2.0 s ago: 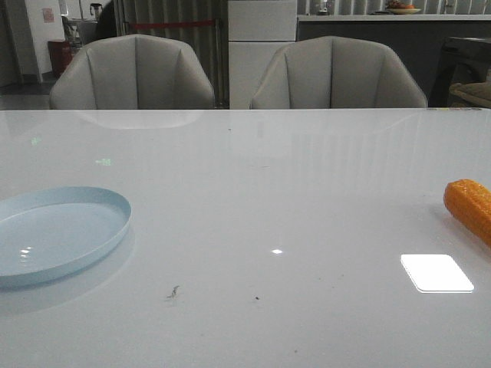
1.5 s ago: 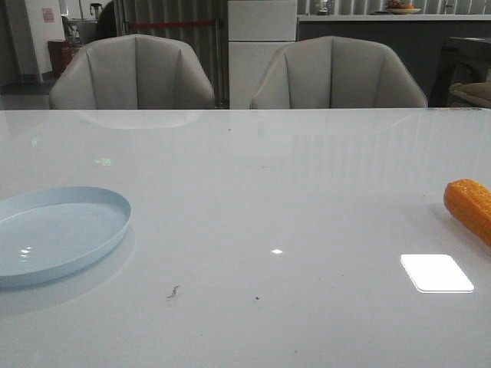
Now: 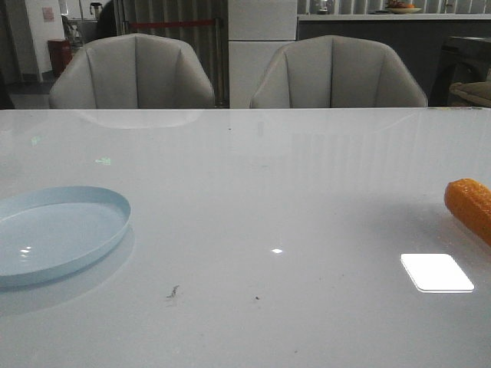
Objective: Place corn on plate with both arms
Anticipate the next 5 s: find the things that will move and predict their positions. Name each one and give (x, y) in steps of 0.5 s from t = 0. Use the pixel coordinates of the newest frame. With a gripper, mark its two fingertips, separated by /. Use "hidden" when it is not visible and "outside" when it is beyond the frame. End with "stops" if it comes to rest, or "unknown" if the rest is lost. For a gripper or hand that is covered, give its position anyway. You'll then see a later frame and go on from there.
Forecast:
light blue plate: (43, 236) (43, 236) (43, 236) (43, 236) (43, 236) (43, 236) (47, 235) (75, 202) (154, 156) (213, 176) (229, 205)
robot's left gripper: outside outside outside outside outside outside outside outside/(2, 208) (83, 138)/(92, 135) (159, 176)/(167, 173) (160, 209)/(179, 204)

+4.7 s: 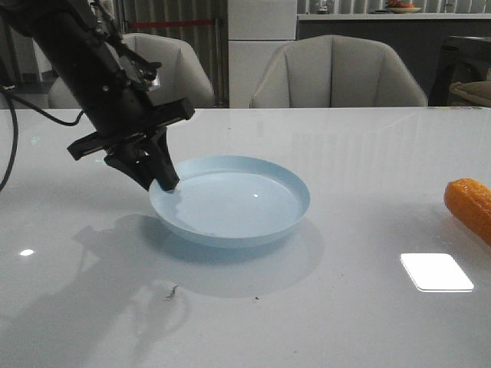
light blue plate: (229, 201) (229, 208) (228, 215) (227, 219) stops
orange corn cob: (478, 213) (478, 213) (478, 213) (478, 213) (478, 213) (478, 213) (478, 213) (471, 206) (412, 163) (353, 119) (295, 97)
robot's left gripper: (165, 198)/(173, 196) (155, 210)/(185, 202) (141, 98)/(169, 98) (6, 7)/(47, 13) outside outside outside outside stops
robot's right gripper: outside outside outside outside outside outside (452, 149)/outside (463, 213)/outside (466, 224)/outside (385, 130)/(421, 132) (245, 90)/(279, 91)

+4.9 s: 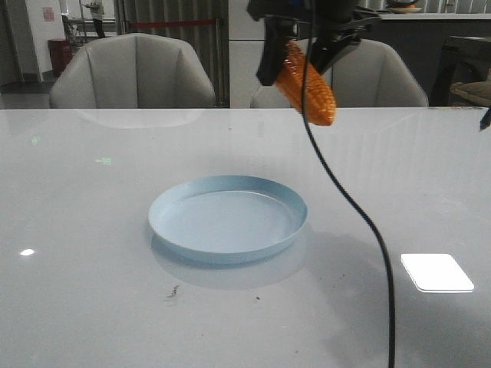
orange corn cob: (304, 83) (263, 157) (254, 193) (239, 202) stops
robot's right gripper: (261, 84)/(295, 85) (225, 168)/(258, 167) (216, 190)/(254, 190) (207, 161)/(247, 164) outside/(371, 3) outside outside outside stops

